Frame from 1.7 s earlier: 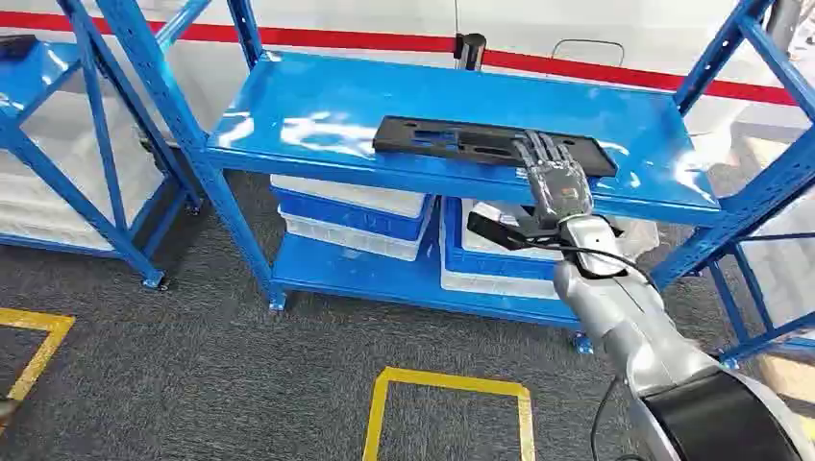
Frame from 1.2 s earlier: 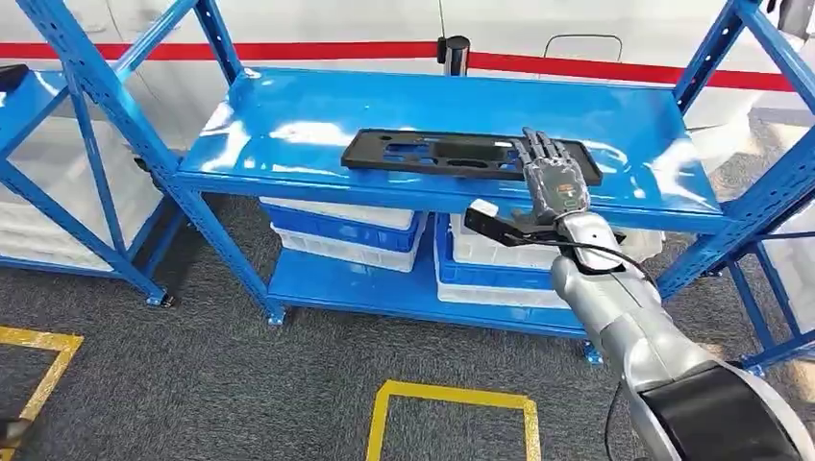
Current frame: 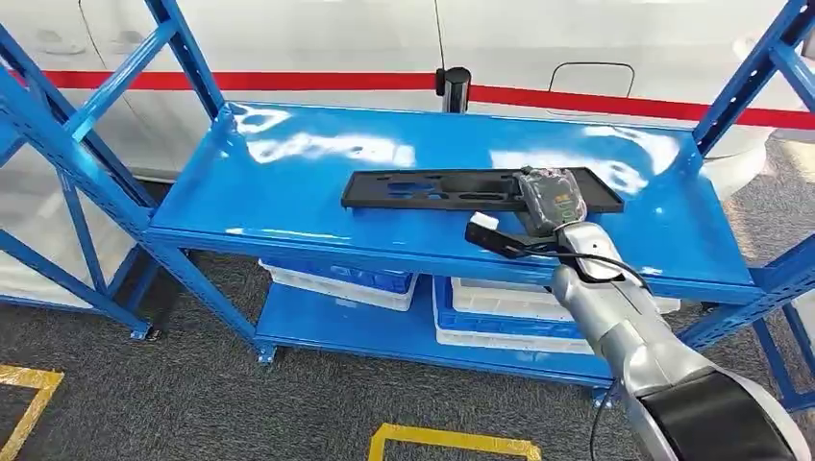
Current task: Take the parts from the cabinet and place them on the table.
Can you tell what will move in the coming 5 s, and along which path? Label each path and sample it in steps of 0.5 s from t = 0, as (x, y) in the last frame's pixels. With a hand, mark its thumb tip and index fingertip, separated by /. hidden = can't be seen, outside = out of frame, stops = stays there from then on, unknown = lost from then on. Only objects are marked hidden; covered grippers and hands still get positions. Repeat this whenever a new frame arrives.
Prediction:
black license plate frame: (481, 190) (479, 167) (478, 145) (475, 111) (473, 93) (479, 91) (491, 99) stops
right robot hand: (518, 208)/(514, 177) (517, 188)/(512, 158) (516, 169)/(509, 139) (525, 141)/(516, 112) (528, 128)/(518, 99) (533, 128)/(524, 100) (545, 136)/(537, 108) stops

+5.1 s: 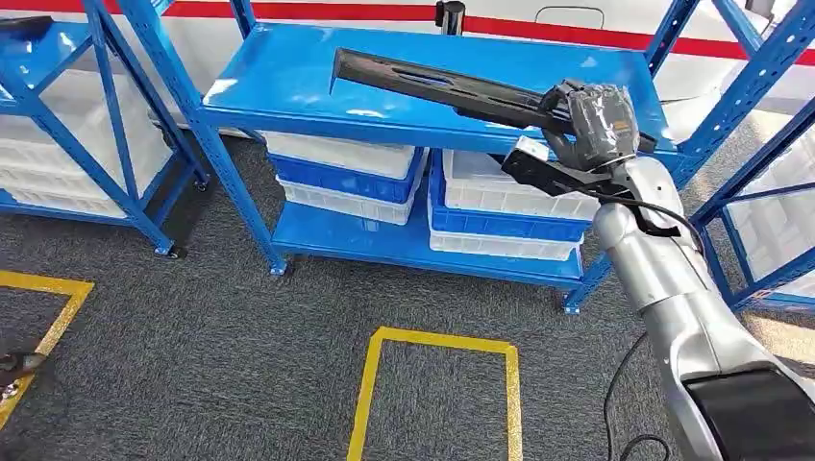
black license plate frame: (492, 101) (498, 94) (511, 102) (524, 105) (530, 106) (550, 98) (563, 96) (563, 94) (558, 92) (555, 93) (552, 96)
right robot hand: (549, 134)/(541, 106) (555, 128)/(548, 100) (568, 137)/(560, 107) (578, 139)/(570, 111) (582, 140)/(576, 112) (604, 135)/(597, 106) (616, 136)/(610, 107) (614, 134)/(609, 105) (608, 131)/(603, 102) (605, 131)/(600, 102) (601, 134)/(597, 105)

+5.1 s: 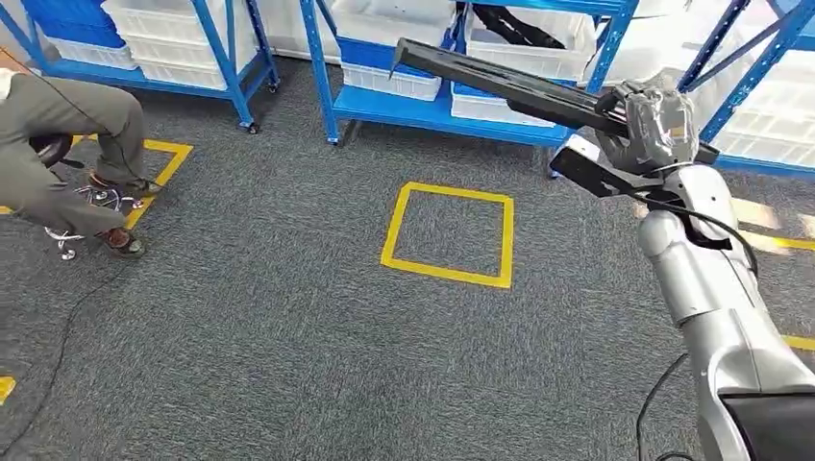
black license plate frame: (551, 98) (549, 99) (546, 108) (507, 122) (468, 136) (438, 152) (438, 167) stops
right robot hand: (601, 135)/(597, 107) (597, 136)/(593, 108) (595, 143)/(590, 115) (559, 157)/(554, 128) (524, 171)/(518, 141) (496, 187)/(490, 157) (496, 200)/(489, 171) stops
seated person's hand: outside outside outside outside outside (294, 57)/(300, 64) (365, 54)/(370, 60) (413, 53)/(417, 61) (459, 58)/(462, 66) (507, 64)/(508, 71) (553, 70)/(554, 78)

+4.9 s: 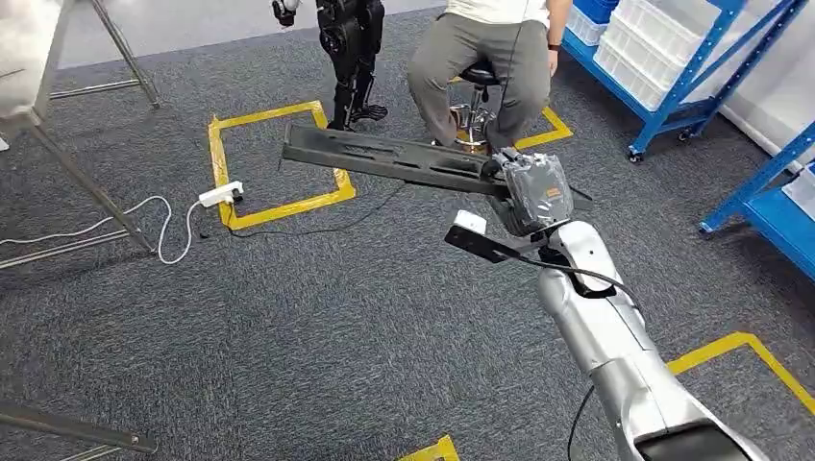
black license plate frame: (434, 167) (439, 166) (444, 176) (445, 176) (450, 180) (451, 179) (447, 177) (447, 174) (446, 176) (455, 182) (450, 183)
right robot hand: (492, 199)/(484, 169) (497, 199)/(489, 169) (498, 206)/(491, 177) stops
seated person's hand: (549, 69)/(550, 76) (569, 74)/(570, 83) (618, 89)/(616, 98) (648, 97)/(646, 106) (693, 115)/(689, 124) (730, 126)/(726, 135) (779, 152)/(773, 162) outside outside outside outside

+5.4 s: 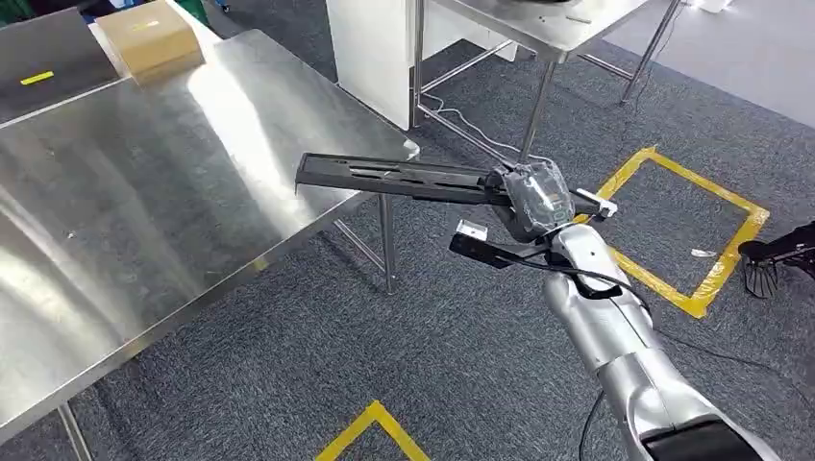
black license plate frame: (447, 183) (459, 189) (477, 186) (532, 158) (556, 154) (535, 162) (528, 164) (534, 167) (539, 170) stops
right robot hand: (495, 209)/(488, 181) (504, 215)/(496, 187) (519, 211)/(510, 183) (567, 182)/(560, 154) (588, 175)/(582, 149) (568, 176)/(554, 149) (559, 178)/(547, 151) (565, 180)/(552, 153) (569, 183)/(557, 156) stops
standing person's hand: outside outside outside outside (31, 105)/(31, 116) (115, 64)/(116, 78) (146, 56)/(146, 69) (154, 58)/(155, 71) outside outside outside

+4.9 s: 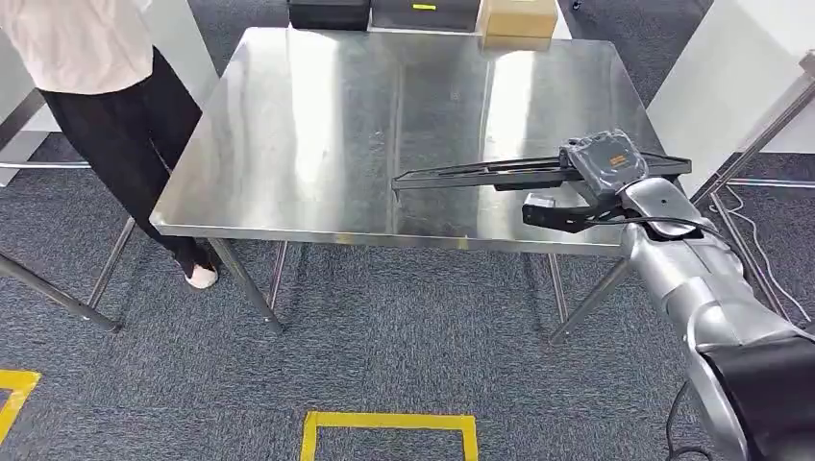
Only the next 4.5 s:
black license plate frame: (544, 172) (540, 174) (536, 177) (537, 179) (538, 180) (538, 180) (538, 180) (541, 180) (556, 182) (559, 183)
right robot hand: (573, 185)/(560, 158) (569, 187)/(556, 160) (565, 190)/(553, 163) (567, 191)/(554, 165) (569, 192)/(556, 166) (569, 192)/(556, 166) (570, 192)/(558, 166) (573, 192)/(560, 166) (586, 195)/(572, 168) (588, 196)/(574, 169)
standing person's hand: outside outside outside outside outside outside outside (130, 93)/(138, 110) (84, 136)/(93, 158) outside

